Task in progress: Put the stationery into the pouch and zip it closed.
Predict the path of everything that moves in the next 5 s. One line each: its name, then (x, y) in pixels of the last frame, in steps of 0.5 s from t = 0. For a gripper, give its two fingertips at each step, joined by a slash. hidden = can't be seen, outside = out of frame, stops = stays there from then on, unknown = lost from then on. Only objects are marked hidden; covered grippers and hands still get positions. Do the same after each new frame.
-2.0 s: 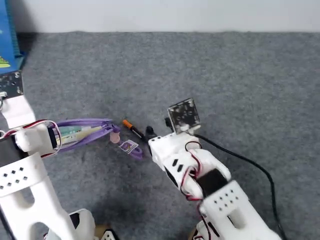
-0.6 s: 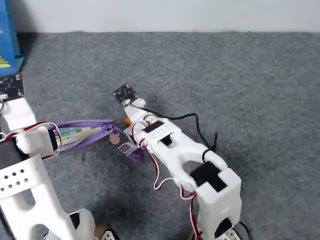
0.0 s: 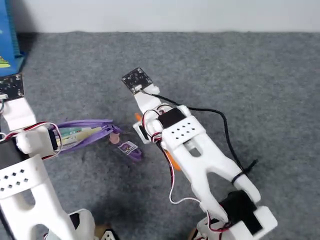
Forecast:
orange and black marker: (158, 142) (164, 147) (170, 152) (176, 157) (162, 134) (147, 112) (133, 90) (116, 95) (96, 100) (81, 124) (78, 132)
right gripper: (147, 131)/(153, 127) (152, 135)/(158, 131) (157, 138)/(162, 134) (162, 142)/(167, 138) (153, 120)/(161, 116) (144, 99)/(154, 93) (135, 78)/(147, 71) (117, 83)/(128, 77) (95, 85)/(104, 81) (80, 119)/(93, 108) (92, 138)/(113, 109)

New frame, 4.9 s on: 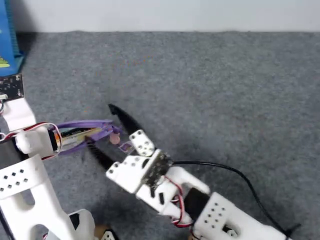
purple mesh zipper pouch: (71, 136) (71, 136) (71, 136) (71, 135) (74, 128) (125, 125) (163, 130) (185, 139) (207, 146) (221, 148) (226, 149)
orange and black marker: (78, 132) (78, 132) (78, 132) (79, 130) hidden hidden (170, 136) hidden hidden hidden hidden
pale yellow pen: (77, 137) (77, 137) (77, 137) (78, 136) (84, 130) (127, 127) (163, 140) hidden hidden (207, 140) (209, 142)
left gripper: (38, 140)/(42, 143) (38, 140)/(42, 143) (38, 140)/(42, 143) (41, 136)/(44, 139) (50, 125)/(54, 128) (113, 110)/(117, 113) (159, 119)/(162, 122) (144, 111)/(154, 123) (135, 110)/(150, 129) (154, 132)/(167, 154) (181, 141)/(190, 166)
right gripper: (86, 137)/(109, 104) (116, 140)/(129, 127) (109, 136)/(121, 130) (120, 139)/(131, 132) (134, 145)/(142, 138) (147, 181)/(157, 171) (158, 188)/(166, 180) (159, 169)/(170, 162) (164, 156)/(177, 149) (185, 164)/(198, 158) (194, 167)/(207, 161)

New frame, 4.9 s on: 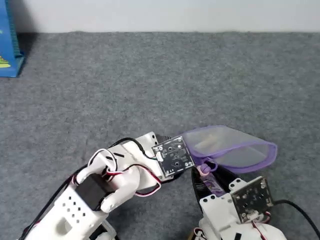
purple mesh zipper pouch: (226, 149) (226, 149) (226, 149) (224, 141) (231, 137) (238, 134) (237, 129) (216, 129) (198, 136) (193, 141) (195, 141)
pale yellow pen: (209, 142) (209, 143) (210, 142) (210, 140) (218, 137) (226, 134) (227, 133) hidden hidden hidden hidden
left gripper: (178, 140)/(189, 164) (190, 146)/(197, 173) (201, 149)/(203, 168) (205, 151)/(205, 158) (197, 146)/(197, 153) (189, 142)/(190, 147) (182, 136)/(192, 149) (178, 140)/(199, 166) (177, 145)/(199, 173) (178, 146)/(194, 165) (179, 145)/(187, 152)
right gripper: (194, 167)/(207, 161) (194, 167)/(207, 161) (197, 167)/(210, 161) (199, 166)/(213, 161) (227, 144)/(241, 142) (256, 123)/(269, 124) (257, 109)/(271, 111) (222, 115)/(235, 113) (202, 126)/(214, 121) (197, 136)/(209, 131) (199, 143)/(211, 137)

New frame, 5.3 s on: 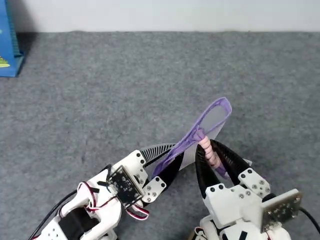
purple mesh zipper pouch: (194, 140) (192, 139) (190, 138) (188, 137) (188, 137) (188, 137) (190, 137) (191, 137) (204, 126) (219, 122) (231, 127)
orange and black marker: hidden hidden hidden hidden hidden hidden hidden hidden (194, 131) (205, 130) (223, 129)
green and white glue stick: hidden hidden hidden hidden hidden hidden hidden hidden (178, 145) (183, 140) (193, 132)
small white eraser: hidden hidden hidden hidden hidden hidden hidden hidden (178, 136) (186, 133) (199, 128)
pale yellow pen: hidden hidden hidden hidden hidden hidden hidden hidden (218, 134) (221, 137) (226, 142)
left gripper: (179, 144)/(184, 150) (176, 143)/(181, 148) (173, 141)/(178, 147) (170, 140)/(175, 145) (170, 140)/(175, 145) (170, 140)/(176, 145) (172, 141)/(177, 146) (173, 141)/(178, 147) (165, 146)/(168, 150) (144, 144)/(148, 146) (119, 135)/(124, 137)
right gripper: (198, 145)/(210, 140) (202, 143)/(215, 138) (205, 141)/(220, 136) (208, 140)/(225, 134) (191, 142)/(207, 134) (194, 133)/(206, 127) (217, 119)/(230, 113) (235, 107)/(247, 104) (257, 106)/(270, 105) (257, 114)/(271, 114) (239, 124)/(255, 124)

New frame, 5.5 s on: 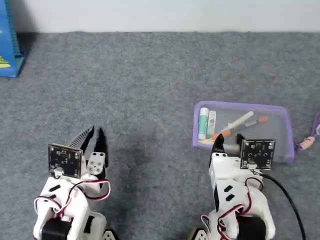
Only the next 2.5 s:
left gripper: (94, 125)/(101, 127) (96, 137)/(101, 138) (97, 149)/(102, 149) (98, 157)/(102, 157) (98, 159)/(102, 160) (98, 162)/(102, 163)
right gripper: (221, 134)/(239, 134) (221, 146)/(234, 146) (221, 159)/(228, 159) (221, 166)/(225, 166) stops

